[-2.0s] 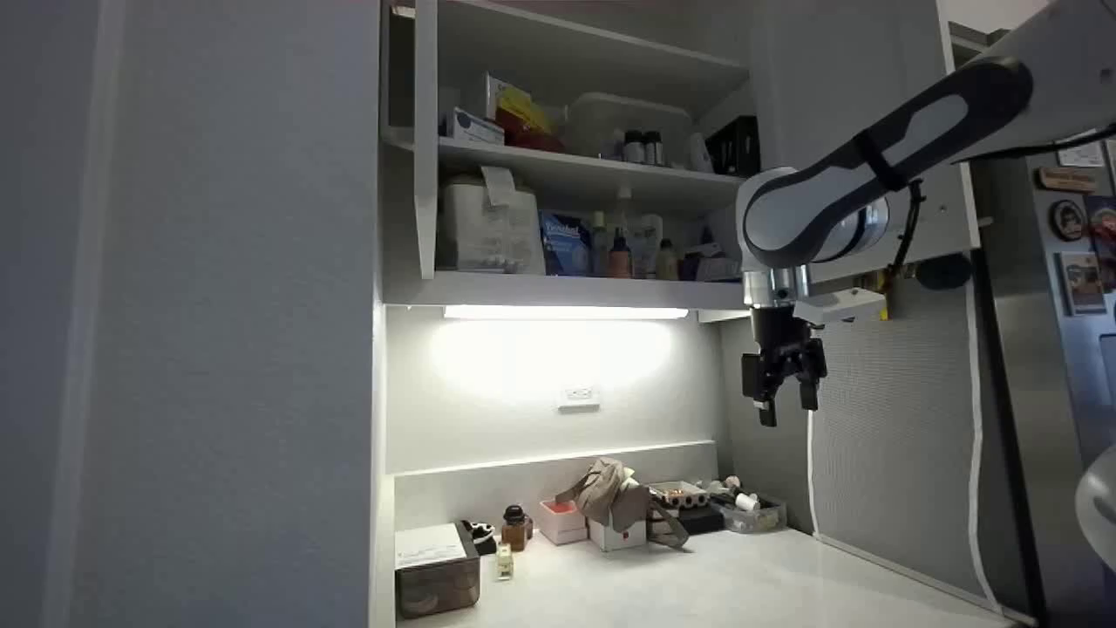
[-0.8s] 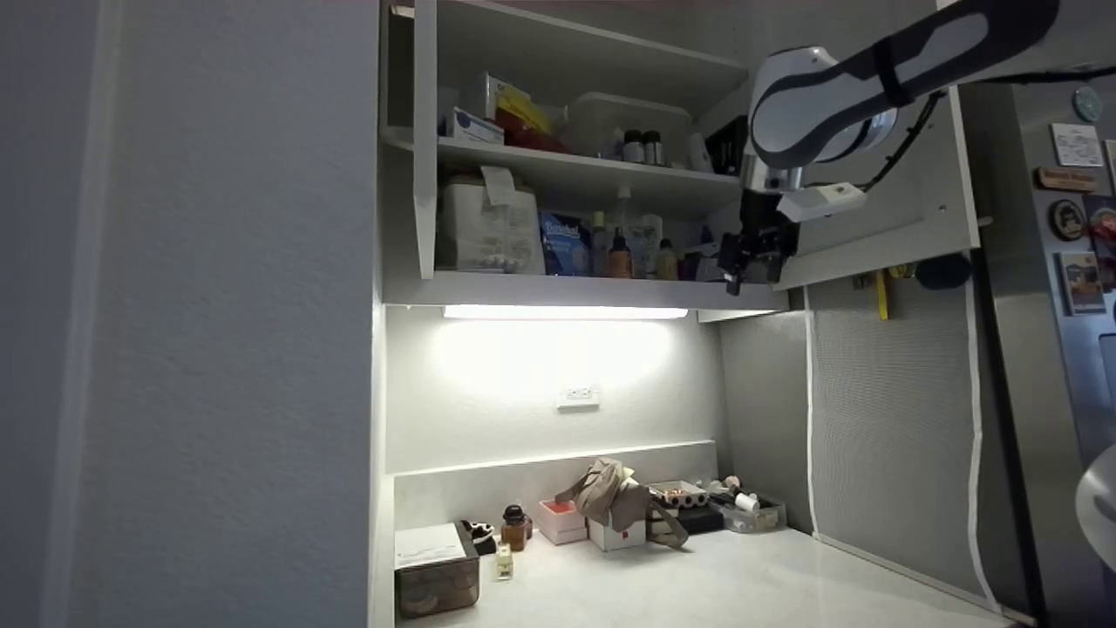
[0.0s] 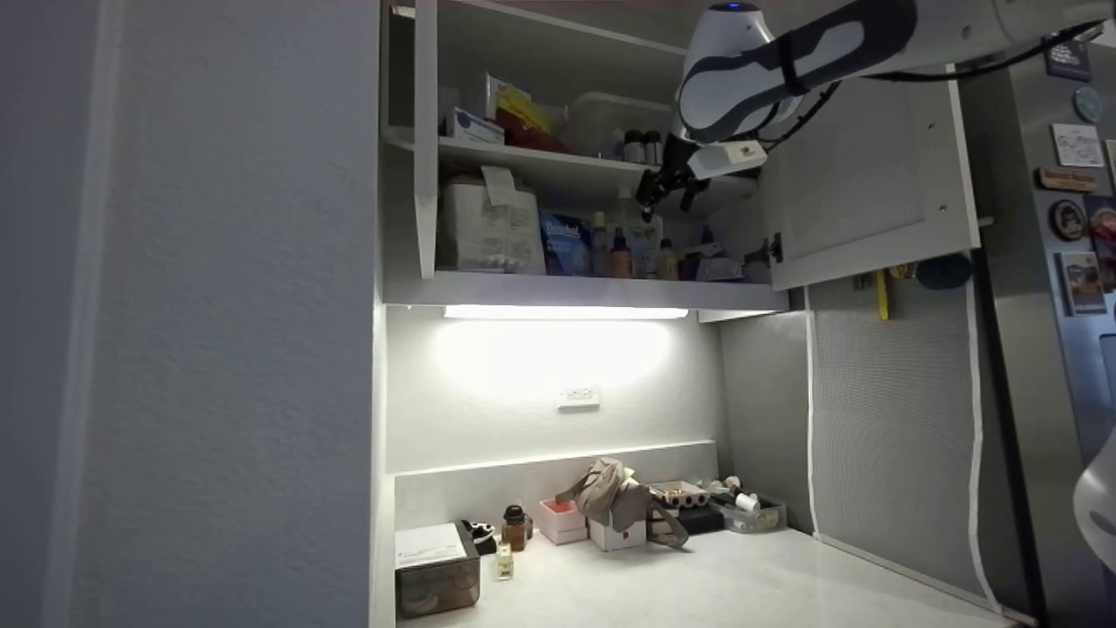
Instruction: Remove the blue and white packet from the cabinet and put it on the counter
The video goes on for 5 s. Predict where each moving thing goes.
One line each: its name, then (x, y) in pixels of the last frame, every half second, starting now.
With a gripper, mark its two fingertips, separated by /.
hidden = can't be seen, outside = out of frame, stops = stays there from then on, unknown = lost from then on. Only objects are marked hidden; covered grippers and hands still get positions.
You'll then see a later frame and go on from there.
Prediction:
gripper: (682, 209)/(648, 220) (671, 219)/(636, 232) (691, 225)/(653, 239) (713, 230)/(673, 244) (720, 236)/(679, 249) (711, 241)/(671, 251) (707, 247)/(668, 256) (718, 243)/(680, 255) (737, 247)/(698, 259) (739, 250)/(700, 261) (721, 248)/(682, 257)

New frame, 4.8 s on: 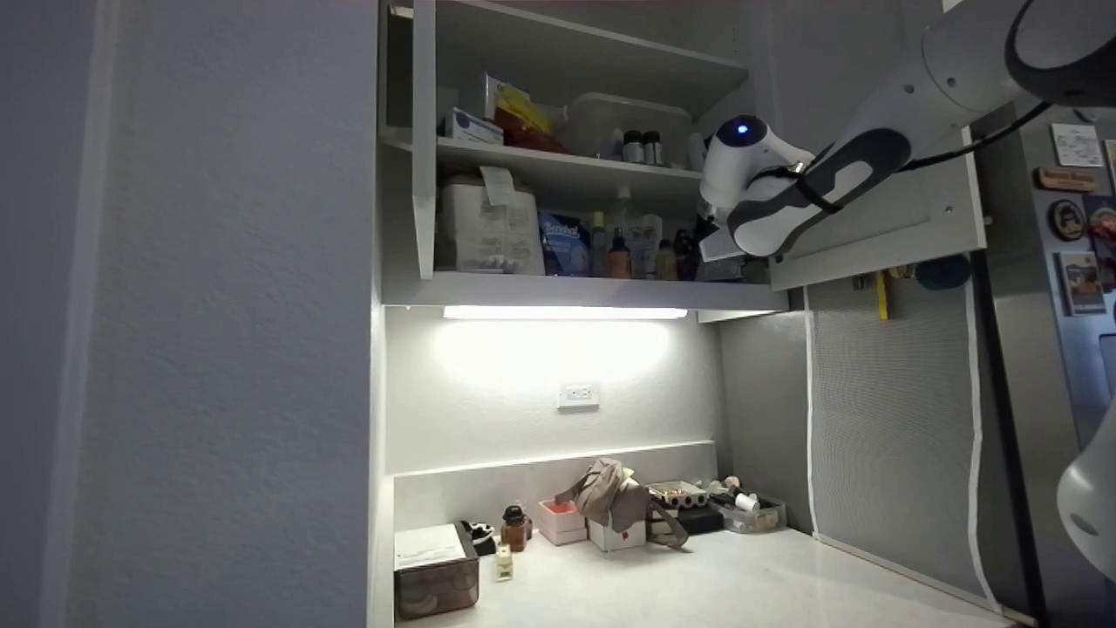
blue and white Halls packet: (710, 260) (710, 260) (710, 260) (710, 260) (710, 260) (710, 261) (711, 262) (709, 259) (707, 247) (704, 236) (706, 222)
gripper: (727, 251)/(688, 260) (718, 245)/(680, 255) (711, 253)/(674, 264) (702, 256)/(672, 266) (681, 256)/(672, 259) (666, 246)/(666, 246) (670, 243)/(669, 243) (686, 228)/(686, 228) (696, 207)/(696, 207) (706, 182)/(705, 182) (713, 161)/(712, 161)

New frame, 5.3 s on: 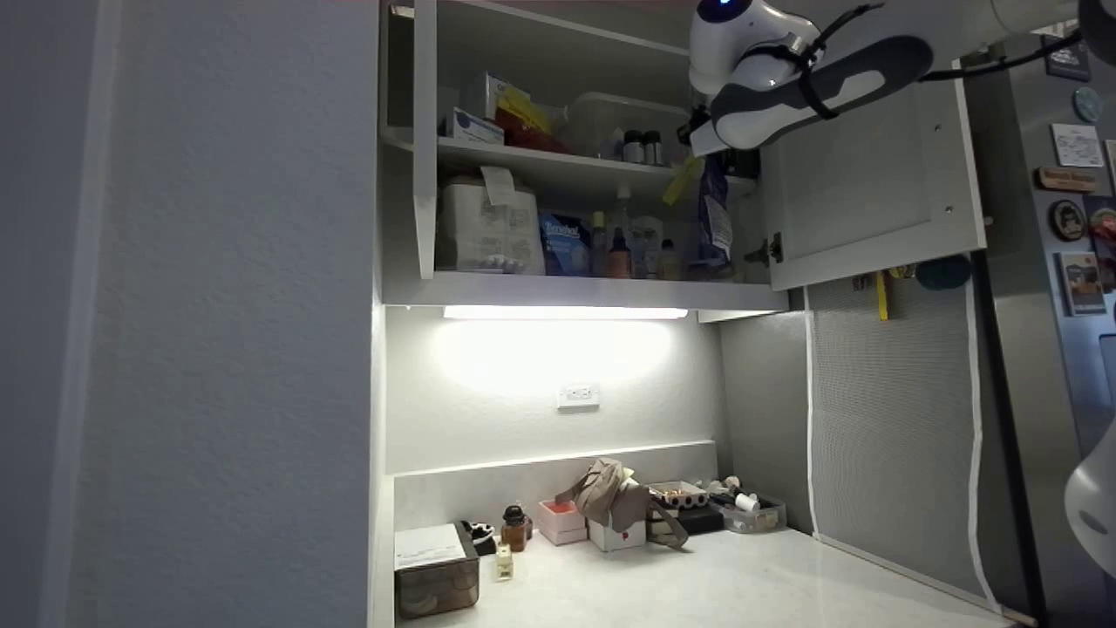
blue and white Halls packet: (710, 213) (704, 193) (701, 188) (678, 234) (678, 294) (697, 354) (705, 403) (682, 434) hidden hidden hidden
gripper: (710, 150)/(709, 150) (709, 122)/(708, 122) (694, 121)/(693, 121) (680, 165)/(680, 165) (674, 220)/(674, 220) (682, 280)/(682, 280) (690, 330)/(690, 330) (667, 350)/(667, 350) (629, 356)/(622, 356) (642, 355)/(610, 358) (666, 334)/(626, 334)

